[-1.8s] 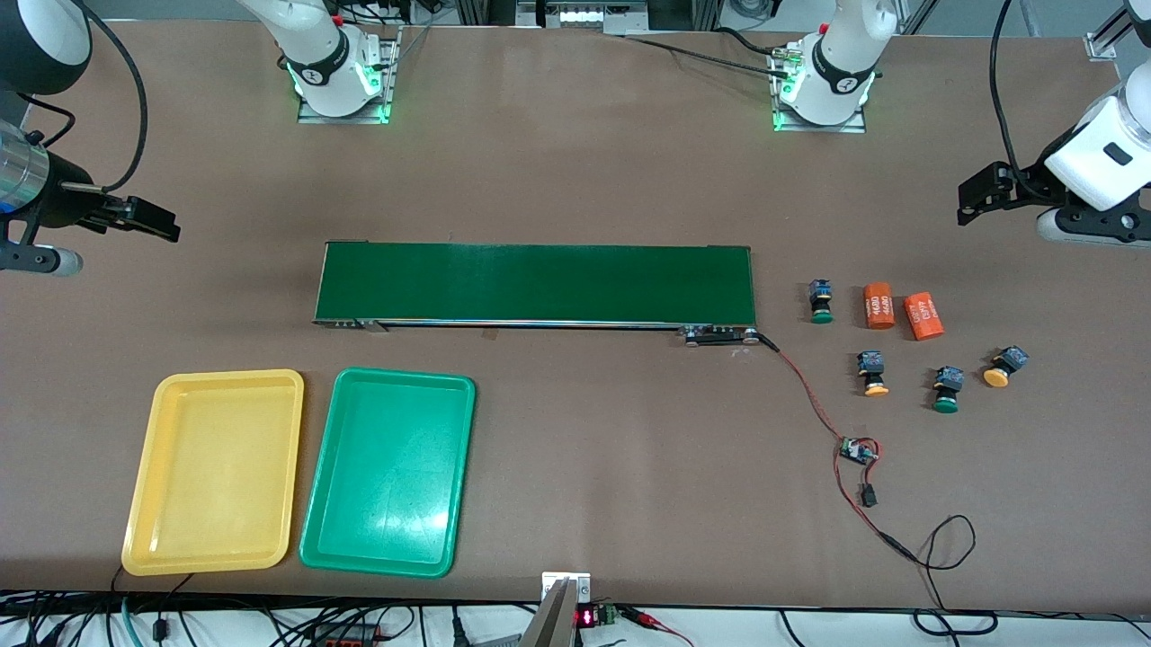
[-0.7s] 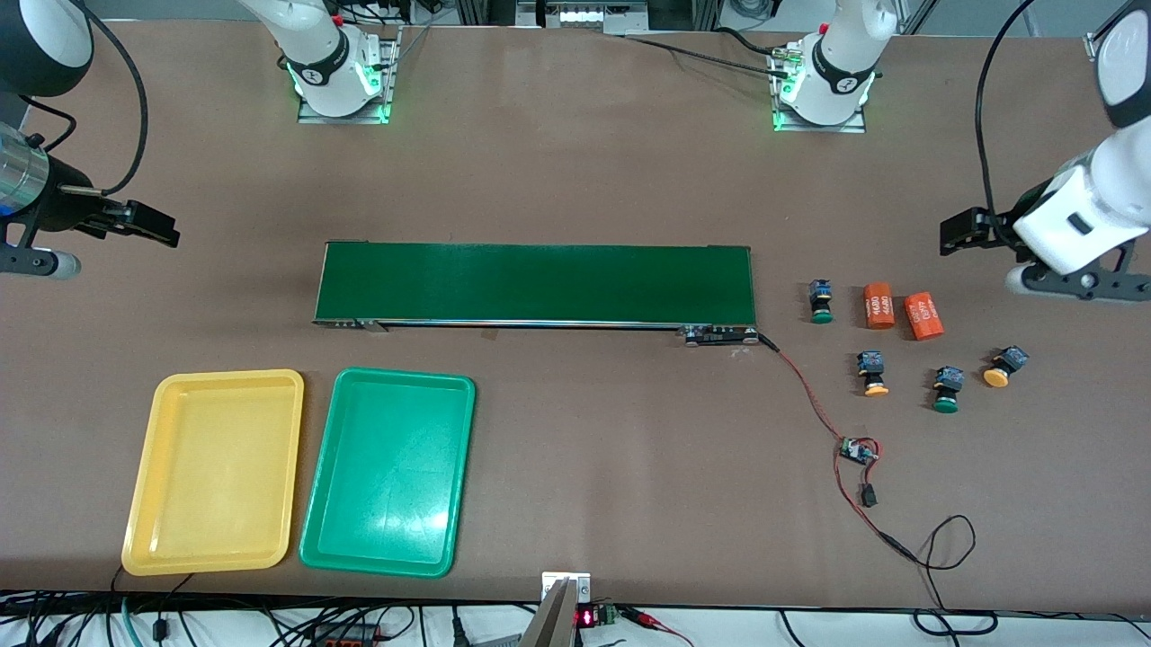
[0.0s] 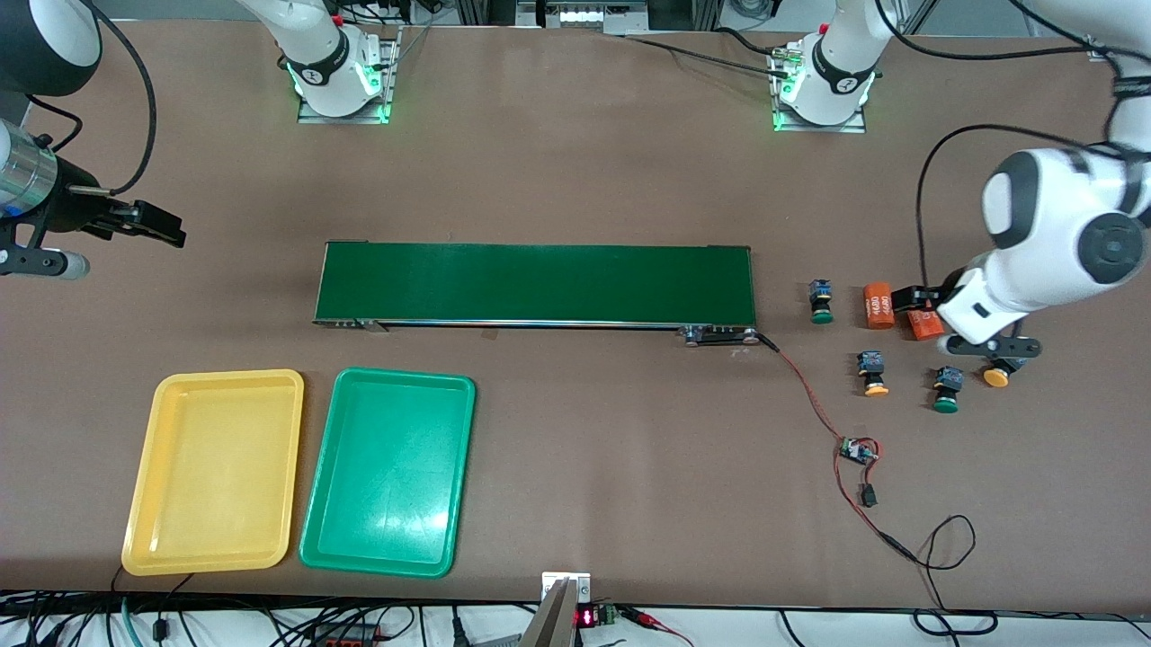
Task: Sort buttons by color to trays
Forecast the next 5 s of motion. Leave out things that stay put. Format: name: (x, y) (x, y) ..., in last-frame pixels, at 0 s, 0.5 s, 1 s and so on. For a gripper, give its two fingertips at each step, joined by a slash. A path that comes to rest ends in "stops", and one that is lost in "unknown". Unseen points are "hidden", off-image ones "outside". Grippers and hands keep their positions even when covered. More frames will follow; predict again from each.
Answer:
orange cylinder: (879, 306) (879, 306) (879, 306) (883, 291) hidden (709, 284) (700, 281) (693, 287) (682, 289) (671, 286) (659, 280)
robot's left gripper: (896, 308)/(950, 310) (857, 309)/(904, 311) (861, 312)/(885, 313) (872, 294)/(898, 301) (774, 268)/(794, 287) (704, 272)/(711, 297) (695, 265)/(696, 289) (700, 256)/(705, 301) (738, 283)/(782, 315) (812, 327)/(865, 330) (793, 300)/(840, 302)

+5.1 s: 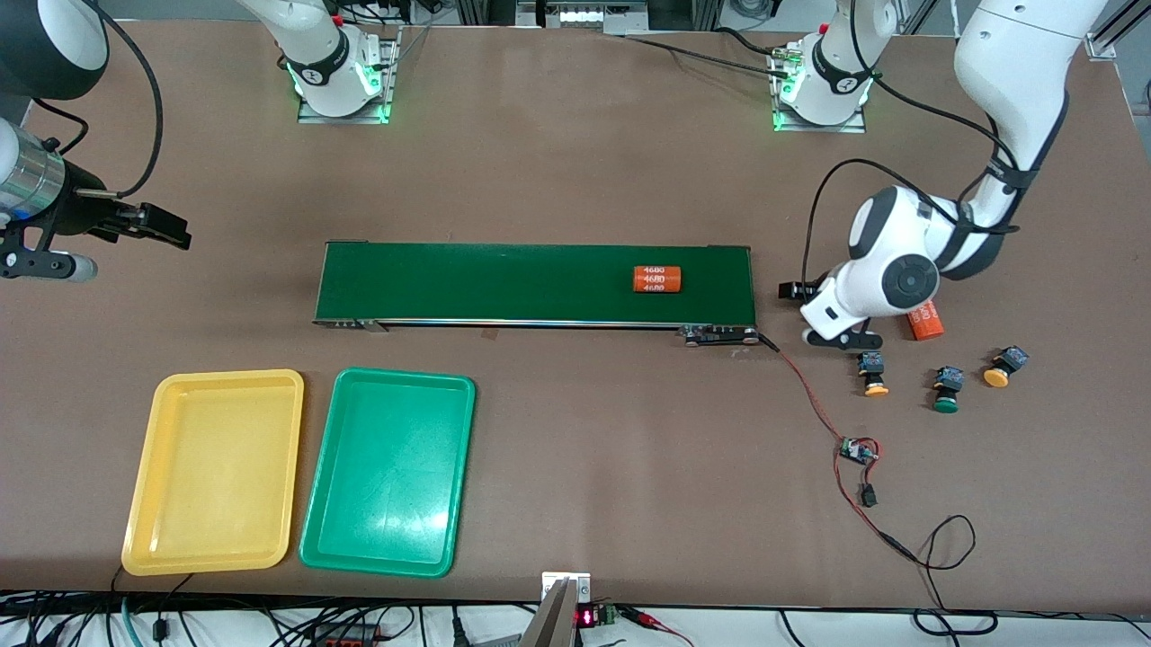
orange cylinder: (656, 279) (646, 279) (634, 279) (624, 279) (613, 279) (603, 279) (591, 279) (581, 279) (570, 279) (558, 278) (548, 277)
green push button: hidden hidden hidden hidden hidden (697, 282) (686, 282) (676, 282) (665, 282) (654, 282) (643, 282)
robot's left gripper: (788, 293)/(833, 296) (794, 288)/(820, 290) (804, 287)/(822, 289) (718, 264)/(736, 265) (701, 270)/(729, 271) (757, 305)/(810, 298) (859, 345)/(911, 338) (847, 363)/(895, 360) (857, 368)/(889, 367) (850, 366)/(871, 366) (786, 329)/(808, 331)

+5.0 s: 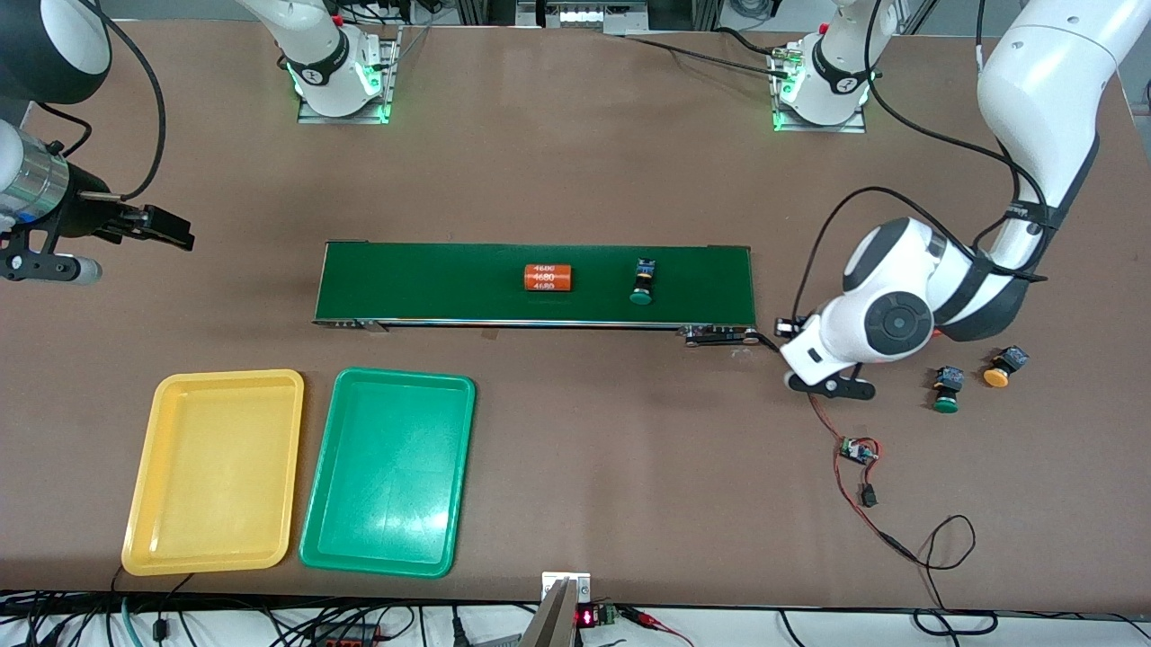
orange cylinder: (549, 277) (536, 277) (524, 277) (513, 277) (502, 277) (491, 277) (480, 277) (471, 277) (461, 277) (451, 276) (441, 276)
green push button: (644, 282) (632, 282) (620, 282) (609, 282) (597, 282) (586, 282) (576, 281) (565, 280) (555, 280) (544, 280) (534, 280)
yellow push button: hidden hidden hidden (716, 291) (708, 291) (696, 291) (686, 291) (677, 291) (666, 291) (656, 291) (646, 291)
robot's left gripper: (791, 332)/(813, 335) (733, 288)/(755, 290) (716, 284)/(749, 286) (754, 324)/(807, 318) (859, 352)/(913, 347) (917, 326)/(967, 321) (906, 325)/(949, 324) (913, 324)/(938, 324) (864, 321)/(890, 330) (788, 299)/(805, 320) (731, 271)/(739, 297)
robot's right gripper: (123, 238)/(188, 244) (133, 238)/(196, 244) (200, 240)/(261, 246) (288, 250)/(347, 255) (351, 215)/(405, 222) (416, 187)/(468, 194) (449, 198)/(500, 203) (480, 209)/(529, 212) (493, 223)/(543, 227) (500, 234)/(550, 240) (496, 255)/(544, 262)

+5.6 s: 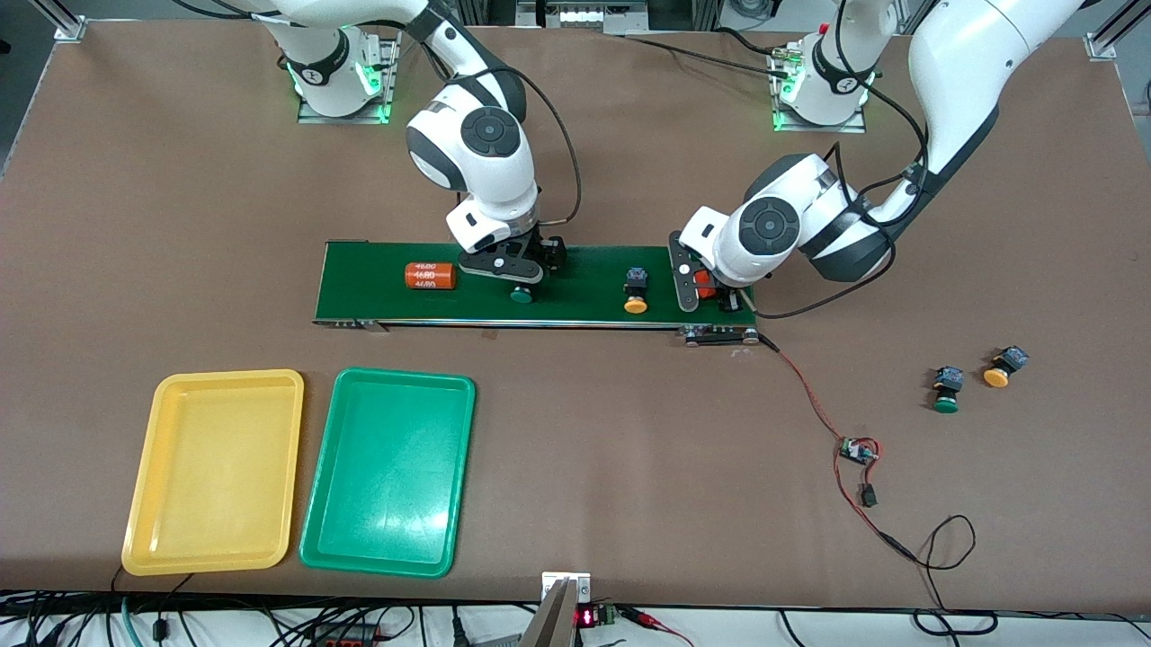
orange cylinder: (430, 275) (421, 275) (411, 275) hidden (392, 275) hidden hidden hidden hidden (341, 273) (329, 274)
orange cylinder: (709, 284) (702, 277) (693, 272) (684, 273) (674, 273) (665, 273) (655, 273) (645, 273) (635, 274) (625, 275) (616, 275)
green push button: (523, 280) (515, 280) (506, 282) (453, 318) (378, 366) (377, 414) (377, 432) (383, 438) stops
yellow push button: (635, 291) (626, 291) (616, 291) (606, 290) (597, 289) (586, 289) (576, 289) (566, 289) (556, 289) (546, 289) (537, 289)
green push button: (948, 390) (948, 390) (948, 390) (948, 390) (948, 390) (948, 390) (948, 390) (918, 373) (859, 344) (767, 308) (731, 287)
robot's left gripper: (712, 266)/(718, 295) (719, 268)/(733, 315) (794, 303)/(830, 342) (886, 327)/(936, 349) (953, 372)/(1005, 377) (932, 381)/(982, 393) (927, 383)/(962, 392) (935, 382)/(956, 388) (846, 336)/(867, 343) (742, 300)/(764, 303) (712, 280)/(733, 284)
robot's right gripper: (500, 264)/(547, 272) (497, 269)/(541, 276) (499, 279)/(518, 282) (465, 308)/(482, 311) (371, 363)/(390, 366) (375, 414)/(393, 415) (365, 433)/(384, 434) (358, 433)/(401, 434) (361, 400)/(411, 403) (414, 307)/(464, 313) (437, 280)/(487, 285)

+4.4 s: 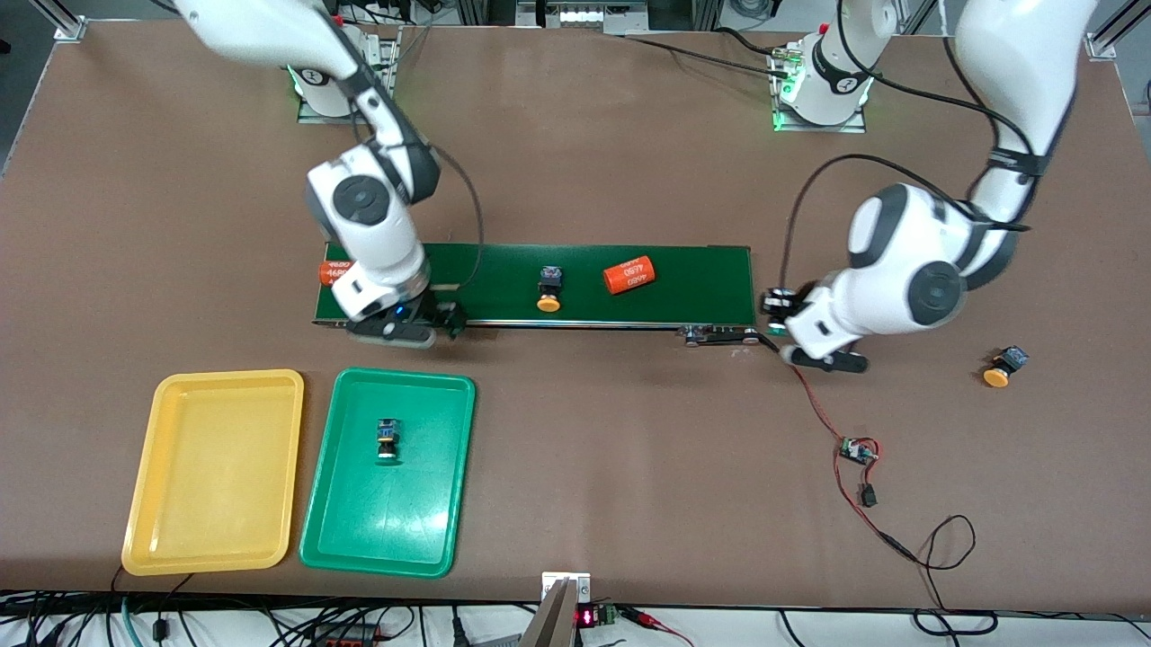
orange cylinder: (343, 273) (335, 273) (312, 278) (288, 282) (272, 286) stops
orange cylinder: (628, 275) (619, 275) (610, 276) (600, 278) (591, 279) (580, 279) (570, 279) (559, 279) (549, 279) (540, 279) (530, 279)
yellow push button: (549, 289) (540, 289) (530, 289) (520, 289) (510, 289) (500, 289) (490, 290) (447, 306) (366, 336) (264, 373) (200, 409)
green push button: (779, 315) (735, 288) (721, 286) (707, 285) (695, 284) (685, 284) (674, 284) (664, 284) (653, 284) (643, 283) (633, 282)
yellow push button: (1005, 367) (1005, 367) (1005, 367) (1005, 367) (1005, 367) (1005, 367) (1005, 367) (1005, 367) (992, 363) (902, 339) (807, 318)
robot's left gripper: (760, 307)/(781, 310) (722, 284)/(742, 288) (705, 282)/(734, 286) (785, 323)/(833, 318) (908, 334)/(959, 330) (974, 339)/(1028, 359) (991, 343)/(1037, 373) (983, 349)/(1016, 372) (990, 356)/(1010, 370) (903, 326)/(922, 343) (788, 297)/(809, 306)
robot's right gripper: (404, 327)/(453, 332) (427, 287)/(477, 292) (461, 260)/(510, 264) (472, 251)/(521, 253) (479, 257)/(526, 259) (481, 262)/(526, 263) (474, 281)/(501, 281) (466, 294)/(487, 294) (353, 326)/(376, 327) (219, 363)/(245, 363) (199, 405)/(223, 404)

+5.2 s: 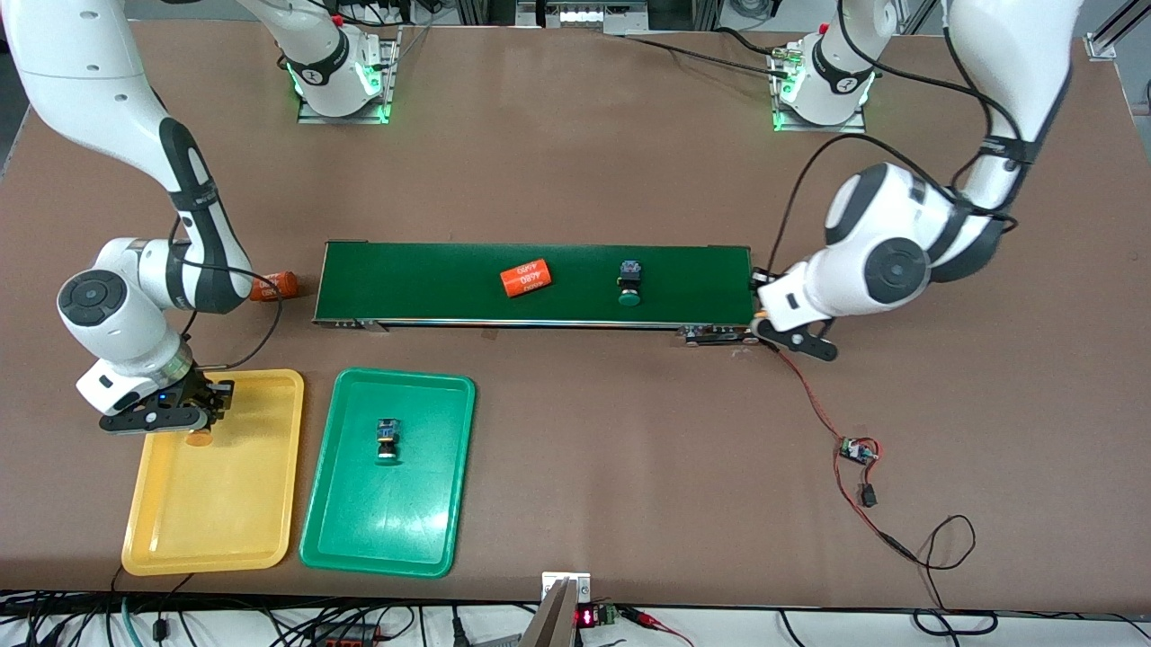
orange cylinder: (525, 279) (516, 279) (506, 279) (495, 279) (485, 279) (476, 279) (465, 279) (456, 279) (446, 279) (435, 278) (424, 277)
green push button: (629, 282) (621, 282) (610, 282) (599, 282) (589, 282) (580, 282) (570, 282) (560, 282) (548, 282) (538, 282) (529, 282)
yellow push button: (768, 313) hidden (705, 282) (696, 282) (686, 282) (677, 282) (667, 282) (656, 280) (647, 280) (635, 280) (626, 280)
robot's left gripper: (758, 291)/(779, 300) (709, 275)/(729, 281) (697, 278)/(742, 289) (801, 306)/(858, 307) (885, 245)/(953, 254) (933, 223)/(1009, 231) (948, 219)/(1022, 225) (940, 214)/(1014, 219) stops
robot's right gripper: (195, 416)/(219, 414) (182, 425)/(216, 422) (175, 425)/(223, 421) (189, 396)/(246, 392) (247, 337)/(302, 335) (293, 277)/(349, 280) (365, 246)/(418, 255) (410, 234)/(461, 243) (437, 236)/(487, 247) (450, 242)/(498, 255) (456, 245)/(504, 258)

